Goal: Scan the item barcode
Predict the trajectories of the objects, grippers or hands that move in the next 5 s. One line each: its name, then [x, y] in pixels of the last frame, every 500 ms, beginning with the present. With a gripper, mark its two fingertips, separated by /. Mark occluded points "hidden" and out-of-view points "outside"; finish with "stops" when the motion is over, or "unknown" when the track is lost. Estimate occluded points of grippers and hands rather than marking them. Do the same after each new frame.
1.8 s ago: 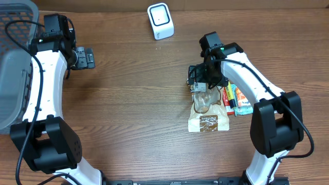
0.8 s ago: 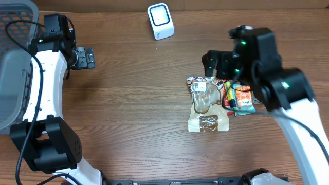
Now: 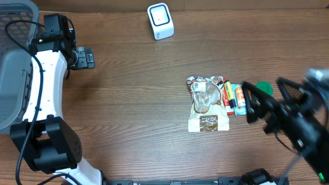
robot's right gripper: [246, 87]/[279, 82] [260, 125]/[292, 119] [252, 136]/[280, 129] [246, 117]/[275, 108] [237, 108]/[272, 95] [228, 105]/[258, 95] [224, 107]/[251, 101] stops

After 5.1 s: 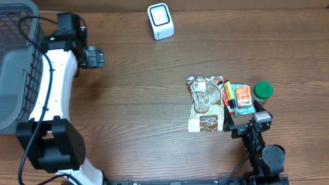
robot's left gripper: [75, 64]/[102, 62] [84, 50]/[115, 51] [71, 51]/[107, 51] [71, 71]/[106, 72] [78, 91]/[109, 90] [59, 95]/[95, 96] [71, 104]/[102, 103] [83, 109]/[109, 107] stops

